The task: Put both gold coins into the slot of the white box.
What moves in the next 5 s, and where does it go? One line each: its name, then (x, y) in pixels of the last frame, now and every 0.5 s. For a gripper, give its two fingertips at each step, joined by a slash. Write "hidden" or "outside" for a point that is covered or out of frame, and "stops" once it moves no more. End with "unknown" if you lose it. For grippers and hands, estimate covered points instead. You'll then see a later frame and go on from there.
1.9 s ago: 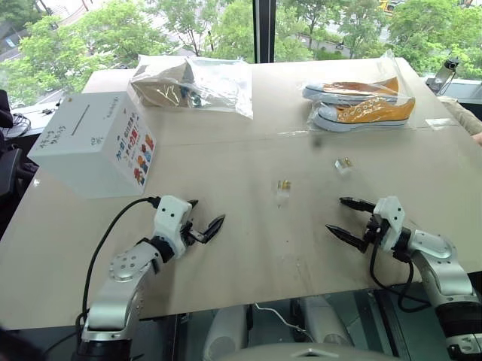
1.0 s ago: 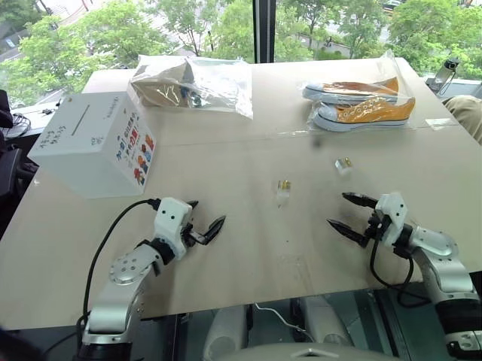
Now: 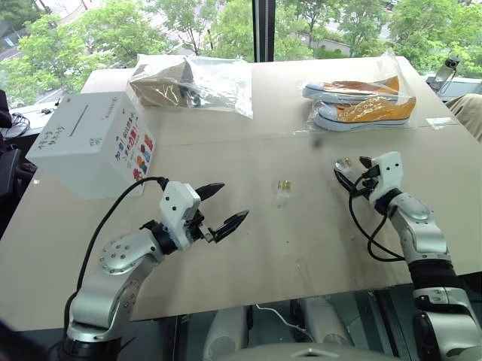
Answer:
gold coin: (347, 162) (346, 162) (325, 147) (297, 139) (282, 141) (278, 146) (280, 151) (242, 123) (153, 91) (82, 85) (59, 120)
left gripper: (225, 183)/(249, 211) (235, 183)/(258, 213) (247, 164)/(270, 186) (250, 139)/(259, 148) (262, 136)/(266, 138) (270, 141)/(272, 143) (274, 147)/(276, 148) (238, 119)/(239, 121) (150, 86)/(152, 88) (80, 79)/(83, 81) (58, 115)/(61, 117)
right gripper: (359, 157)/(334, 169) (349, 161)/(346, 164) (328, 148)/(325, 151) (300, 140)/(297, 143) (285, 143)/(283, 147) (280, 147)/(279, 151) (283, 147)/(276, 152) (294, 138)/(288, 156) (289, 112)/(282, 145) (280, 94)/(273, 137) (275, 96)/(269, 140)

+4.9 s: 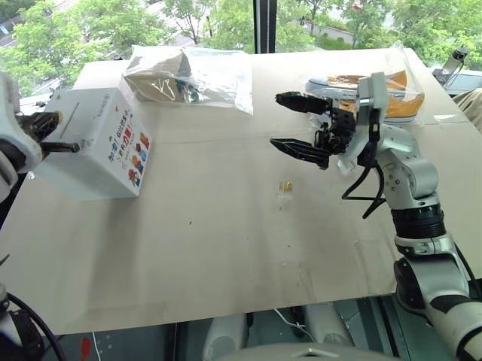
gold coin: (57, 118) (67, 126) hidden hidden hidden hidden hidden hidden hidden hidden hidden
gold coin: (286, 186) (286, 186) (285, 186) (282, 184) (279, 182) (273, 180) (270, 178) (269, 178) (264, 174) (248, 144) (263, 109)
clear plastic coin stand: (285, 191) (285, 191) (284, 192) (282, 190) (279, 187) (274, 186) (272, 185) (271, 185) (271, 185) (273, 185) (275, 186)
left gripper: (56, 113)/(59, 115) (66, 123)/(69, 125) (75, 82)/(101, 90) (147, 125)/(172, 141) (195, 168)/(214, 187) (199, 176)/(217, 195) (201, 180)/(218, 200) (202, 181)/(218, 201) (203, 180)/(220, 199) (213, 149)/(230, 159) (234, 95)/(237, 99)
right gripper: (275, 96)/(270, 140) (275, 96)/(269, 140) (276, 130)/(267, 166) (286, 159)/(271, 185) (291, 170)/(274, 190) (285, 174)/(270, 190) (278, 173)/(263, 187) (271, 169)/(259, 182) (261, 169)/(260, 173) (246, 134)/(244, 137) (264, 96)/(262, 99)

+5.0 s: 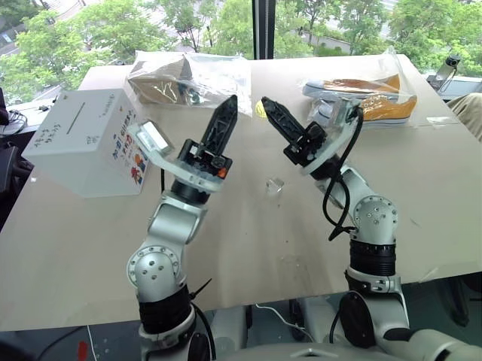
gold coin: (263, 109) (250, 105) (247, 99) (227, 101) (135, 91) (70, 98) (54, 121) stops
left gripper: (234, 95)/(237, 99) (245, 99)/(248, 103) (247, 100)/(249, 102) (226, 103)/(228, 105) (134, 92)/(137, 94) (70, 99)/(73, 101) (54, 122)/(57, 123) (59, 124)/(62, 126) (60, 126)/(64, 127) (57, 127)/(60, 129) (57, 128)/(61, 130)
right gripper: (264, 96)/(262, 99) (252, 89)/(249, 92) (248, 85)/(246, 88) (250, 75)/(247, 79) (248, 85)/(240, 107) (246, 91)/(235, 126) stops

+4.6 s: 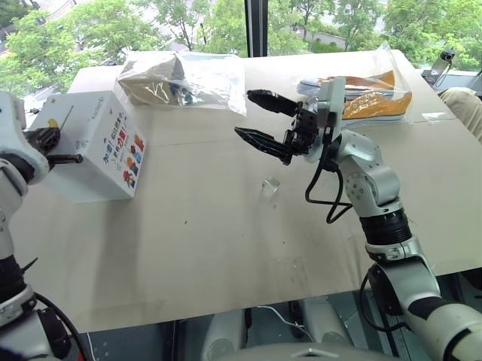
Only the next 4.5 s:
left gripper: (56, 128)/(59, 129) (58, 128)/(61, 130) (60, 128)/(63, 130) (61, 129)/(65, 130) (58, 129)/(62, 130) (58, 129)/(62, 130) (58, 130)/(64, 131) (52, 131)/(71, 132) (47, 132)/(76, 132) (134, 106)/(158, 115)
right gripper: (247, 92)/(234, 128) (248, 93)/(235, 128) (249, 93)/(236, 128) (249, 93)/(236, 129) (250, 93)/(237, 129) (252, 94)/(238, 129) (252, 95)/(239, 129) (252, 95)/(239, 130) (252, 96)/(239, 130) (259, 103)/(248, 135)

